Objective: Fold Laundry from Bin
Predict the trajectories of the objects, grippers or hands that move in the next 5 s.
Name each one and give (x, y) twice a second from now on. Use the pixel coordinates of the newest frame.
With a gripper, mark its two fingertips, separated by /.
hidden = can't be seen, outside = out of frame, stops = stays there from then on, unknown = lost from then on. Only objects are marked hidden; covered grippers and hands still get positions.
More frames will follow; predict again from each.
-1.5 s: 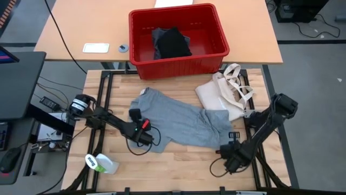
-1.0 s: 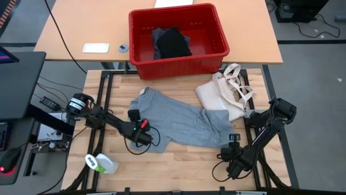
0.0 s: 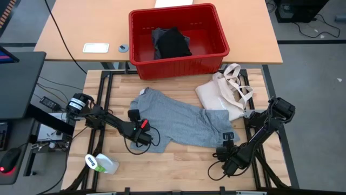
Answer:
robot's left gripper: (138, 118)/(139, 125) (138, 118)/(139, 125) (138, 118)/(139, 125) (138, 118)/(139, 125) (135, 117)/(135, 125) stops
robot's right gripper: (225, 149)/(224, 144) (228, 146)/(228, 141) (234, 145)/(234, 145) (247, 152)/(247, 151) (253, 155)/(253, 154) (255, 160)/(255, 154) (247, 164)/(248, 157) (245, 159)/(246, 151) (244, 150)/(245, 143) (241, 149)/(241, 149) (250, 158)/(250, 157)

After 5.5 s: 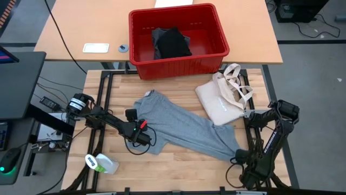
robot's left gripper: (134, 117)/(135, 124) (127, 114)/(128, 121) (122, 111)/(122, 118) (123, 113)/(124, 120) (124, 113)/(125, 120) (128, 112)/(128, 120) (139, 101)/(142, 108) (136, 105)/(139, 112) (132, 93)/(138, 97) (132, 93)/(136, 99) (137, 95)/(138, 95)
robot's right gripper: (254, 156)/(254, 151) (232, 139)/(234, 134) (225, 132)/(228, 126) (231, 136)/(231, 136) (238, 141)/(240, 139) (230, 135)/(234, 129) (212, 130)/(214, 124) (199, 125)/(200, 118) (193, 127)/(193, 121) (191, 127)/(190, 121) (191, 128)/(190, 122)

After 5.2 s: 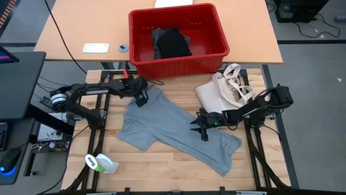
robot's left gripper: (140, 91)/(140, 91) (151, 99)/(151, 99) (155, 104)/(155, 104) (151, 98)/(153, 102) (152, 100)/(155, 108) (152, 105)/(154, 112) (149, 100)/(151, 105) (148, 104)/(149, 109) (147, 103)/(148, 108) (148, 104)/(148, 106) (155, 107)/(155, 107)
robot's right gripper: (191, 129)/(191, 123) (181, 125)/(181, 119) (179, 121)/(179, 115) (179, 126)/(179, 120) (181, 127)/(181, 121) (180, 127)/(180, 121) (180, 128)/(180, 122) (188, 138)/(188, 132) stops

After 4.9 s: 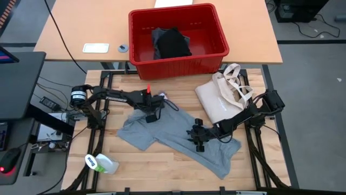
grey t-shirt: (179, 133) (180, 134) (183, 135) (184, 136) (181, 132) (172, 125) (172, 126) (176, 129) (178, 132) stops
robot's left gripper: (151, 106)/(151, 107) (163, 112)/(163, 112) (160, 107)/(160, 108) (155, 103)/(155, 104) (153, 99)/(154, 99) (153, 96)/(153, 97) (152, 99)/(152, 99) (172, 107)/(172, 107) (184, 113)/(184, 113) (187, 117)/(187, 118) (187, 117)/(188, 118)
robot's right gripper: (189, 139)/(189, 133) (188, 133)/(189, 127) (187, 136)/(187, 131) (185, 135)/(185, 128) (167, 126)/(167, 121) (144, 108)/(146, 102) (165, 122)/(165, 116) (192, 129)/(193, 123) (188, 131)/(188, 125) (197, 130)/(198, 124) (196, 129)/(198, 120)

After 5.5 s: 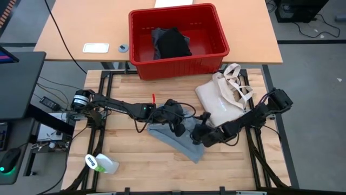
robot's left gripper: (187, 117)/(188, 117) (187, 118)/(187, 119) (186, 116)/(186, 116) (186, 113)/(186, 114) (186, 113)/(186, 114) (186, 113)/(186, 114) (185, 116)/(185, 116) (186, 127)/(186, 127) (190, 133)/(190, 133) (196, 136)/(196, 137) (198, 137)/(198, 141)
robot's right gripper: (187, 127)/(191, 116) (195, 119)/(197, 112) (200, 131)/(202, 123) (187, 132)/(191, 124) (189, 126)/(197, 117) (189, 121)/(196, 112) (196, 117)/(199, 112) (202, 115)/(202, 114) (208, 115)/(208, 115) (214, 118)/(214, 117) (219, 126)/(217, 120)

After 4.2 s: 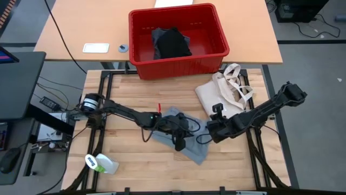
grey t-shirt: (183, 135) (184, 135) (184, 135) (184, 135) (183, 135) (183, 135) (183, 135) (183, 135) (184, 135) (184, 139) (185, 145)
robot's left gripper: (193, 135)/(193, 135) (198, 137)/(198, 138) (200, 137)/(199, 147) (180, 122)/(181, 132) (174, 120)/(173, 127) (175, 123)/(172, 129) (174, 122)/(173, 124) (175, 123)/(175, 123) (173, 149)/(173, 149) (180, 171)/(179, 171) (184, 179)/(183, 181)
robot's right gripper: (211, 116)/(210, 115) (216, 119)/(216, 118) (222, 130)/(219, 121) (211, 136)/(209, 126) (202, 137)/(201, 128) (199, 139)/(199, 129) (198, 140)/(198, 130) (198, 140)/(198, 131) (199, 141)/(199, 131) (208, 135)/(209, 126) (211, 130)/(213, 121)

